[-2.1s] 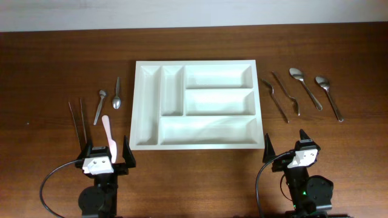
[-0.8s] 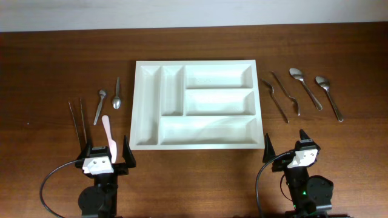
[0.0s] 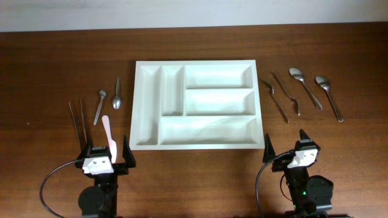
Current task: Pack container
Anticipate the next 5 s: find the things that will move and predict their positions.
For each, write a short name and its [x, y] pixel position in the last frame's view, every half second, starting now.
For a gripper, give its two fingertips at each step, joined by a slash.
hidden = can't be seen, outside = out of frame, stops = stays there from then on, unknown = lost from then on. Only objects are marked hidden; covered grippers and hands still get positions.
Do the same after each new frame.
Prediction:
pale pink plastic knife: [110, 139] [110, 139] [110, 139] [110, 139] [110, 139] [110, 139] [111, 138] [112, 135] [111, 125] [112, 108] hidden
robot's left gripper: [91, 140]/[124, 136] [90, 140]/[123, 135] [64, 133]/[102, 124] [77, 100]/[111, 97] [88, 120]/[111, 115] [99, 136]/[117, 127] [110, 130]/[112, 129] [110, 130]/[112, 129] [99, 114]/[101, 113] [133, 88]/[136, 87] [168, 88]/[171, 89]

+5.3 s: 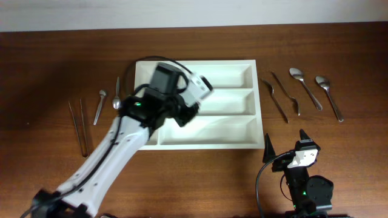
pale pink plastic knife: hidden hidden [193, 107] [195, 107] [197, 106] [207, 105] [211, 106] stops
robot's left gripper: [197, 102]/[198, 104] [205, 120]/[206, 126] [199, 91]/[205, 103] [194, 80]/[199, 92] [189, 86]/[197, 109] [189, 87]/[196, 109] [164, 68]/[182, 80] [85, 82]/[108, 79] [90, 108]/[110, 106] [102, 109]/[102, 109] [102, 100]/[102, 100]

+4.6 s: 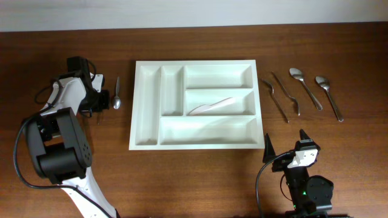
small round-bowl metal spoon: [100, 107] hidden [164, 84] [171, 85] [172, 94] [167, 97] stops
robot's left gripper: [102, 108]/[102, 108] [107, 93]/[107, 93] [159, 81]/[159, 81] [175, 83]/[175, 83] [166, 88]/[181, 87] [105, 80]/[124, 76] [98, 99]/[116, 93] [107, 105]/[124, 99] [109, 98]/[125, 93] [120, 92]/[120, 92] [116, 90]/[116, 90]

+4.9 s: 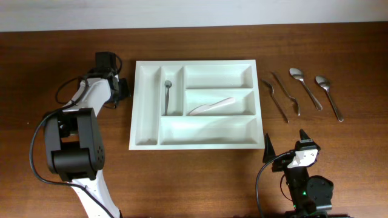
small oval-bowl metal spoon: [116, 92] [140, 87] [163, 82] [169, 90] [170, 99] stops
metal tongs: hidden hidden [80, 129] [80, 129] [80, 129] [80, 129] [80, 129] [83, 129] [85, 126] [101, 104] [120, 94]
robot's left gripper: [118, 94]/[118, 94] [139, 69]/[139, 69] [169, 78]/[169, 78] [169, 90]/[175, 90] [129, 85]/[146, 84] [73, 91]/[90, 86] [80, 121]/[94, 116] [88, 130]/[96, 128] [93, 130]/[93, 130] [94, 92]/[94, 92] [136, 87]/[136, 87]

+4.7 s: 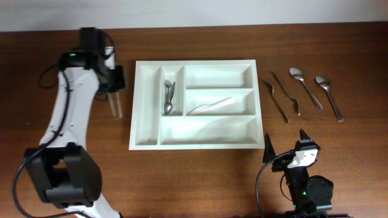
metal tongs: [112, 91] [126, 96] [139, 102] [148, 105] stops
robot's left gripper: [116, 86]/[116, 86] [146, 89]/[146, 89] [152, 90]/[157, 90] [138, 85]/[163, 85] [73, 66]/[102, 52] [72, 69]/[101, 54] stops
robot's right gripper: [267, 134]/[299, 130] [267, 134]/[299, 130] [267, 134]/[299, 130] [267, 134]/[299, 130] [268, 134]/[300, 130] [294, 116]/[334, 117] [295, 82]/[329, 78] [283, 92]/[305, 91] [277, 100]/[292, 98] [270, 104]/[285, 101] [272, 104]/[283, 101]

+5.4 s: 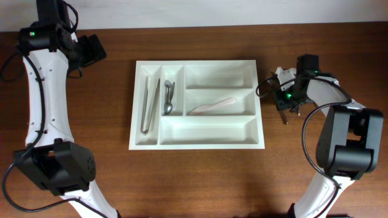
metal fork: [277, 101] [277, 80] [251, 93] [217, 111] [215, 122] [213, 129] stops
metal fork: [287, 94] [287, 94] [287, 94] hidden hidden hidden [287, 94] [288, 90] [289, 80] [290, 70] [246, 74]
robot's right gripper: [276, 103]/[276, 103] [282, 79]/[282, 79] [242, 94]/[242, 94] [215, 118]/[215, 118] [214, 135]/[216, 123] [251, 88]/[262, 79] [286, 75]/[300, 67] [279, 92]/[292, 87] [287, 94]/[287, 94] [287, 76]/[287, 76] [245, 66]/[245, 66]

